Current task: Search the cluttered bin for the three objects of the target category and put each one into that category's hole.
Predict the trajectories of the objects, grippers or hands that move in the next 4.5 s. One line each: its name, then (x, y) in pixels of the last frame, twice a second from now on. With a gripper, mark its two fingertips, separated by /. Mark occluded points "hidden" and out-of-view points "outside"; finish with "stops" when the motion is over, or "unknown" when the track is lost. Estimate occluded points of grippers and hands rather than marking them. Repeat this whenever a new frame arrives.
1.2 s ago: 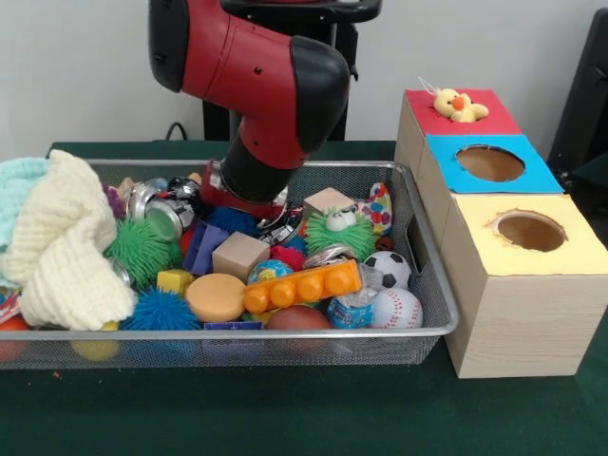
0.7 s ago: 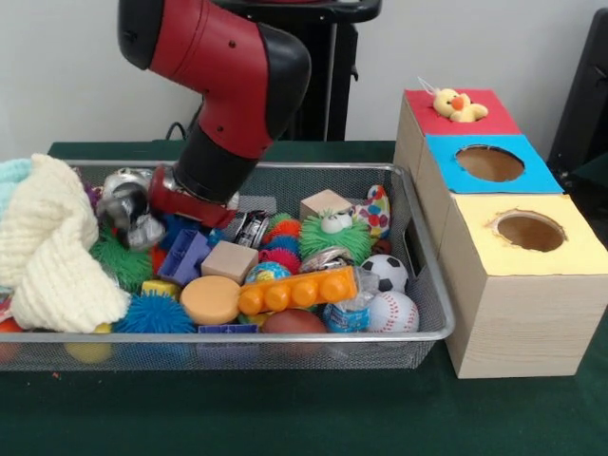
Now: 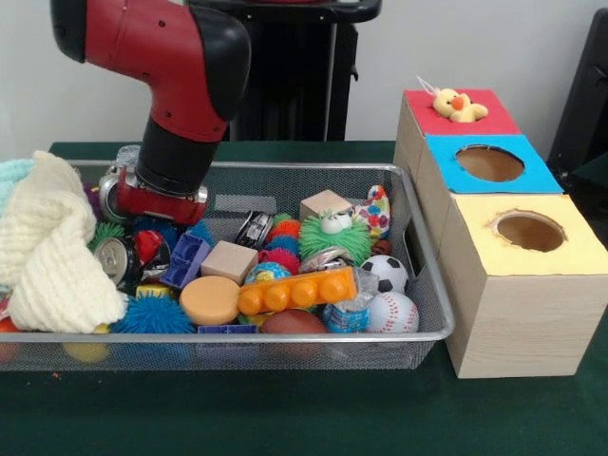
crushed silver can: (116, 194) (121, 174) (136, 193) (136, 193) (136, 193) (136, 193) (136, 193) (136, 193) (136, 193) (142, 200)
blue spiky toy with eyes: (174, 235) (187, 223) (188, 221) (188, 221) (188, 221) (188, 221) (188, 221) (188, 221) (188, 221) (195, 221)
crumpled clear plastic bottle: (131, 166) (105, 163) stops
gripper: (155, 263)/(124, 257) (185, 212)/(154, 207) (225, 161)/(192, 156) (233, 152)/(202, 148) (230, 162)/(202, 159) (219, 177)/(192, 176) (198, 147)/(169, 144) (189, 122)/(158, 118) (191, 176)/(160, 174) (216, 208)/(187, 208)

